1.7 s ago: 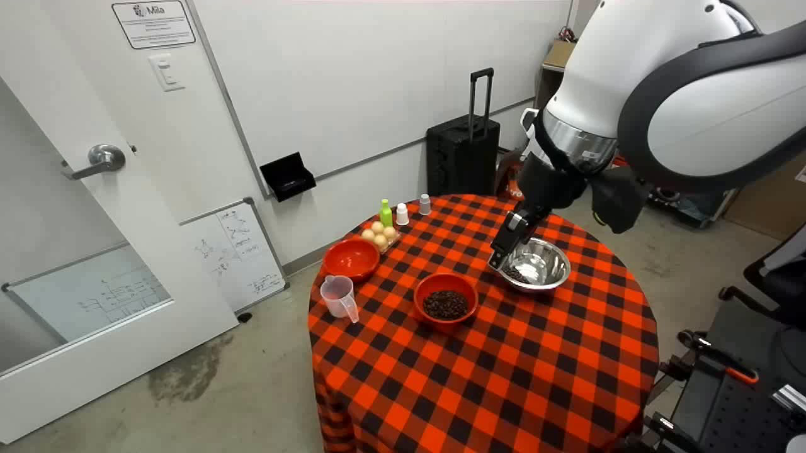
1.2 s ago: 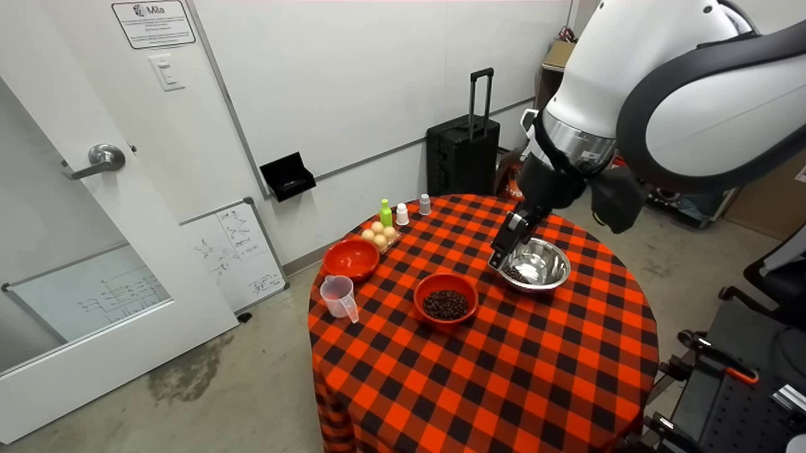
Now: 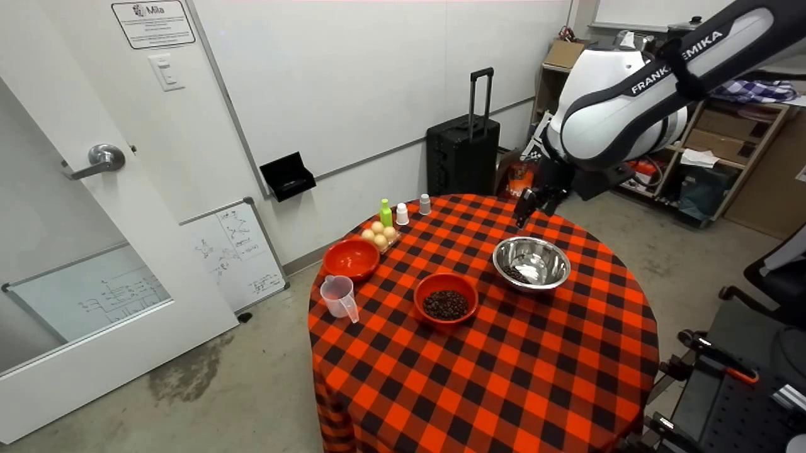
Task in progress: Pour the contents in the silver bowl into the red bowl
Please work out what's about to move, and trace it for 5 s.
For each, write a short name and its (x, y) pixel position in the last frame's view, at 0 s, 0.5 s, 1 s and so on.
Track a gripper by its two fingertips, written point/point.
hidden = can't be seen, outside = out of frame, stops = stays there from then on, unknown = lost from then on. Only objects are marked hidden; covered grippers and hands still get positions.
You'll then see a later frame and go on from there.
silver bowl: (530, 264) (530, 264) (530, 264) (522, 261) (512, 258) (504, 257) (498, 257) (490, 252) (482, 242) (473, 234) (463, 227)
dark coffee beans: (519, 277) (519, 277) (519, 277) (513, 275) (506, 272) (499, 272) (492, 271) (483, 264) (477, 254) (469, 247) (462, 241)
gripper: (546, 214)/(521, 227) (579, 226)/(553, 232) (594, 254)/(566, 256) (581, 281)/(553, 282) (548, 254)/(521, 250) (536, 251)/(512, 245) (526, 260)/(517, 258) (517, 259)/(515, 258) (508, 245)/(507, 245) (497, 228)/(496, 229) (487, 213)/(485, 214)

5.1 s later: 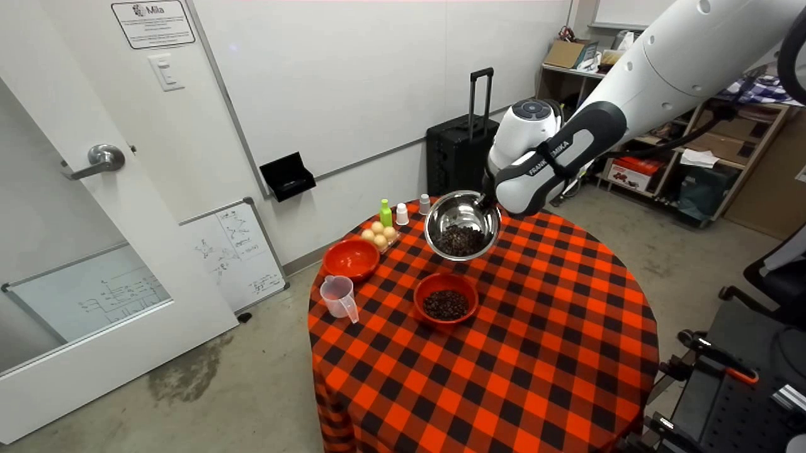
silver bowl: (462, 226) (457, 230) (451, 234) (446, 238) stops
dark coffee beans: (461, 240) (457, 246) (453, 251) (450, 256) (449, 257) (448, 259) (448, 260) (447, 261) (446, 264) (446, 268) (445, 280)
gripper: (485, 211)/(483, 212) (470, 204)/(469, 205) (466, 197)/(464, 199) (465, 211)/(463, 213) (465, 209)/(464, 211) (461, 213)/(460, 215) (459, 215)/(458, 217) (461, 211)/(459, 213) stops

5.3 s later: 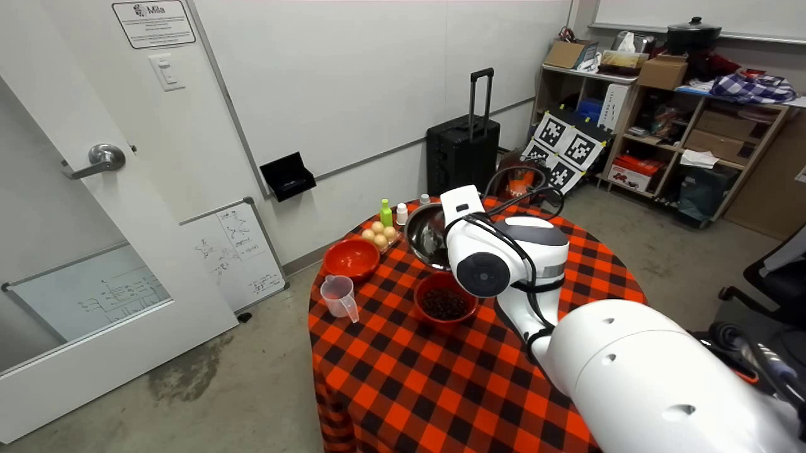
silver bowl: (442, 237) (443, 232) (443, 228) (443, 227) (445, 224) (445, 223) (445, 224) (449, 222) (452, 221) (456, 223) (458, 228)
gripper: (458, 206)/(457, 208) (457, 206)/(456, 208) (459, 194)/(458, 196) (459, 194)/(458, 196) (459, 191)/(458, 193) (459, 191)/(458, 193) (459, 191)/(458, 193) (463, 189)/(462, 190) (468, 189)/(467, 191) (474, 193)/(473, 195) (476, 202)/(475, 203)

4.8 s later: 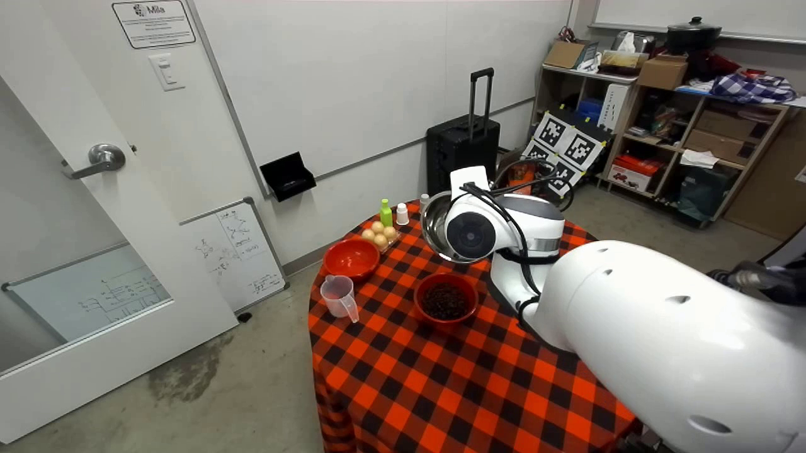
silver bowl: (458, 226) (458, 231) (457, 233) (454, 230) (453, 226) (457, 218) (470, 218) (494, 233) (506, 243) (510, 249) (510, 249)
gripper: (475, 199)/(474, 200) (478, 205)/(476, 206) (480, 209)/(479, 210) (481, 213)/(479, 214) (484, 218)/(482, 219) (486, 225)/(484, 224) (498, 226)/(497, 225) (523, 245)/(522, 244) (538, 253)/(536, 253) (543, 260)/(532, 256) (559, 254)/(533, 247)

